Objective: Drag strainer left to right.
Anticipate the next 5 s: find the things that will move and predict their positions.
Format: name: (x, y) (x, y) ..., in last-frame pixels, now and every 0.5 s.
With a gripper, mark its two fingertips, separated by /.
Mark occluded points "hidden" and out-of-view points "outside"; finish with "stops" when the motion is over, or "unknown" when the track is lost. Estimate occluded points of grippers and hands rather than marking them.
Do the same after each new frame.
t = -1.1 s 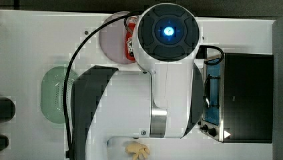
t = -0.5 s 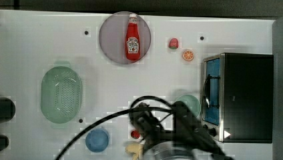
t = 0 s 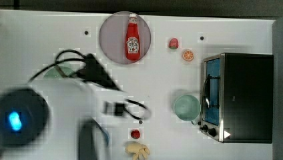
green oval strainer: (61, 95) (61, 95) (61, 95) (64, 95) (75, 97) (91, 95) (115, 94) (137, 94) (148, 95) (153, 96) (153, 96)
gripper: (109, 107)/(90, 82) (61, 115)/(53, 95) (54, 110)/(50, 90) (77, 106)/(77, 89) (84, 105)/(84, 87) (102, 109)/(103, 91) (127, 103)/(129, 86) (147, 102)/(149, 85) (159, 103)/(160, 86) (165, 106)/(165, 88) (170, 98)/(161, 77)

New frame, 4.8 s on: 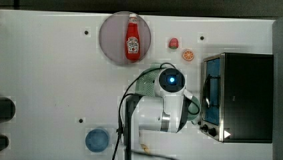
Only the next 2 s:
gripper: (165, 107)/(160, 88) (172, 93)/(156, 69) (183, 112)/(159, 87) (185, 114)/(161, 90) (183, 111)/(160, 88)

